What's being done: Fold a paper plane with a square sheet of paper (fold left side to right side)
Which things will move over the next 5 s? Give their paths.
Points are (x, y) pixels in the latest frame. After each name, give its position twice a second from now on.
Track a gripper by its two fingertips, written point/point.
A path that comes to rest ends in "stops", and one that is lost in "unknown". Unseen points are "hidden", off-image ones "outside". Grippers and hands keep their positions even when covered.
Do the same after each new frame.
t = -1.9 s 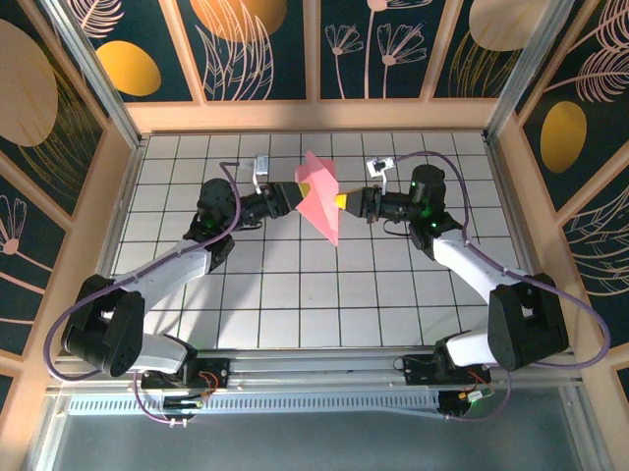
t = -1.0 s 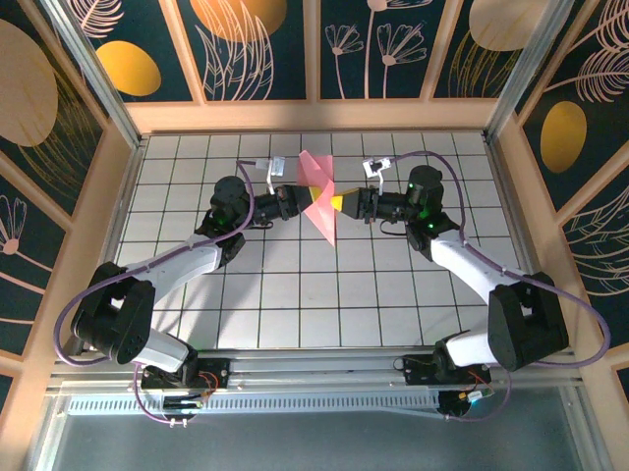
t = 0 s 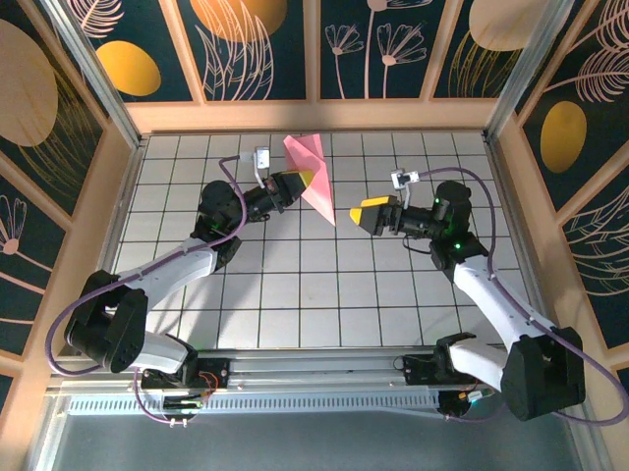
pink folded paper: (310, 174) (318, 179) (323, 184) (325, 182) (326, 203) (328, 227) (330, 235) (330, 235) (330, 235) (330, 235) (322, 228)
robot's left gripper: (311, 173)/(311, 173) (321, 179)/(321, 179) (325, 182)/(325, 182) (308, 177)/(317, 178) (237, 187)/(256, 182) (220, 196)/(242, 188) (231, 201)/(254, 194) (267, 212)/(287, 204) (297, 236)/(309, 227) (313, 228)/(318, 224) (314, 222)/(314, 222)
robot's right gripper: (351, 212)/(361, 205) (331, 215)/(336, 208) (330, 200)/(332, 197) (337, 197)/(337, 197) (331, 204)/(331, 203) (338, 230)/(338, 230) (322, 245)/(338, 236) (342, 216)/(367, 215) (377, 208)/(391, 220) (379, 205)/(392, 217) (379, 213)/(391, 220)

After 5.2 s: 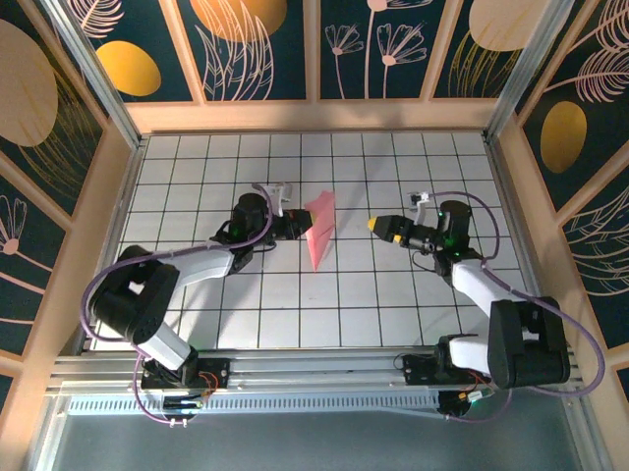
pink folded paper: (319, 225) (333, 237) (334, 246) (333, 250) (336, 256) (338, 254) (339, 253) (340, 253) (341, 252) stops
robot's left gripper: (314, 217)/(314, 217) (323, 224)/(323, 224) (322, 231)/(322, 231) (321, 236)/(321, 236) (296, 235)/(307, 237) (333, 260)/(347, 270) (332, 262)/(347, 274) (336, 266)/(339, 268) (338, 267)/(338, 267) (337, 257)/(337, 257) (342, 256)/(342, 256)
robot's right gripper: (369, 223)/(381, 226) (340, 244)/(347, 243) (340, 235)/(345, 233) (343, 227)/(343, 226) (349, 234)/(349, 234) (354, 231)/(354, 231) (354, 233)/(354, 233) (354, 235)/(354, 235) (375, 217)/(385, 224) (384, 224)/(395, 231) (364, 228)/(374, 234)

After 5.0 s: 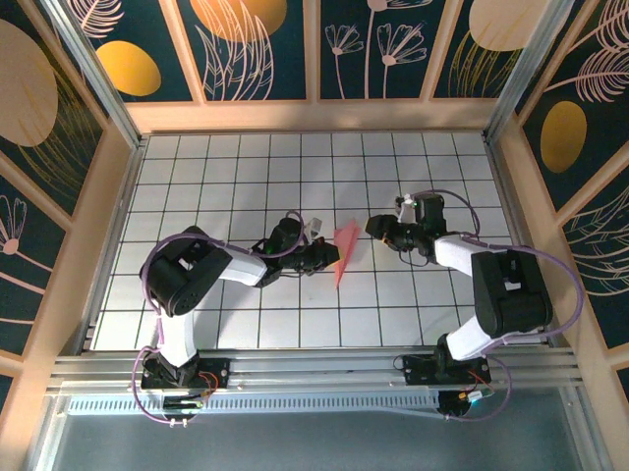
robot's left gripper: (342, 256)/(342, 256) (340, 257)/(340, 257) (340, 257)/(340, 257) (339, 260)/(339, 260) (339, 261)/(340, 259) (334, 260)/(336, 256) (335, 257)/(335, 257) (337, 256)/(337, 256) (333, 257)/(336, 254) (332, 256)/(337, 251) (329, 250)/(332, 247)
robot's right gripper: (365, 228)/(374, 234) (352, 236)/(360, 242) (348, 235)/(356, 241) (344, 237)/(352, 242) stops

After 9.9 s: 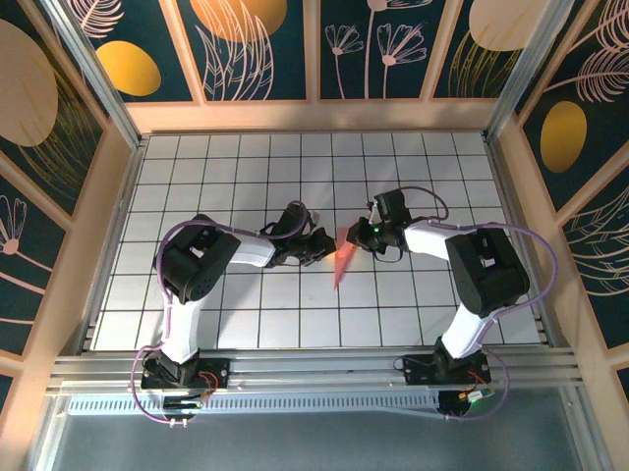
robot's left gripper: (336, 250)/(336, 250) (336, 250)/(336, 250) (337, 250)/(337, 250) (337, 251)/(337, 251) (325, 246)/(330, 244) (336, 251)/(336, 251) (341, 262)/(342, 262) (340, 270)/(340, 270) stops

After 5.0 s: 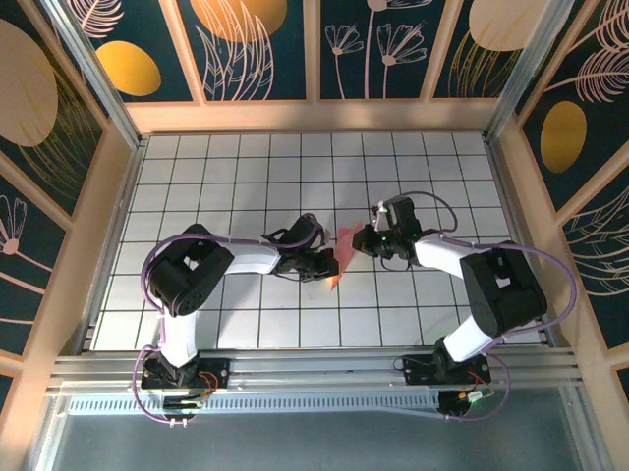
robot's right gripper: (352, 244)/(353, 244) (346, 251)/(346, 251) (345, 250)/(345, 250) (349, 247)/(349, 247) (356, 240)/(356, 240) (365, 227)/(365, 227) (367, 221)/(367, 221) (347, 251)/(347, 252) stops

